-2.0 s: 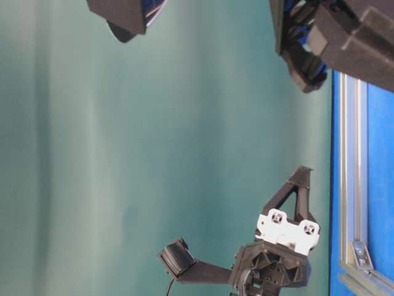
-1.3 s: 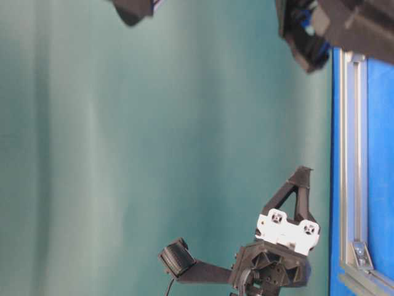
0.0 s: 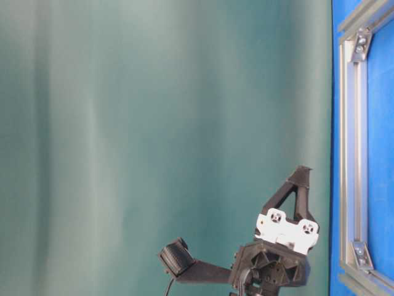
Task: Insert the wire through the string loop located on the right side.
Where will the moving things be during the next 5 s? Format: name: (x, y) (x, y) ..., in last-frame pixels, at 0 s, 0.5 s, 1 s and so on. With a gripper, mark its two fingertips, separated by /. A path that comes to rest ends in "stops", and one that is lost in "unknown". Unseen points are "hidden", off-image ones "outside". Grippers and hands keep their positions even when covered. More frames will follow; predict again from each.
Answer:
left gripper: (310, 168)/(307, 167) (309, 168)/(306, 166) (309, 168)/(306, 166) (309, 168)/(306, 166) (309, 168)/(306, 166) (309, 168)/(306, 166) (309, 168)/(306, 166) (310, 167)/(307, 166) (310, 166)/(307, 165) (338, 150)/(333, 148) (393, 156)/(387, 153)

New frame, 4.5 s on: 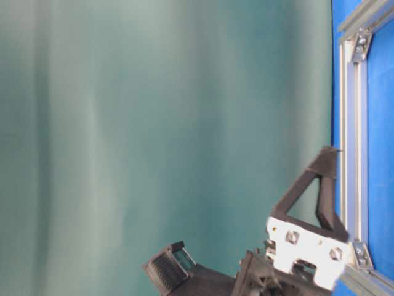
left gripper: (338, 150)/(334, 148) (393, 156)/(388, 154) (385, 84)/(380, 82) (382, 24)/(377, 23) (387, 0)/(375, 0) (393, 0)/(379, 0) outside outside outside outside outside

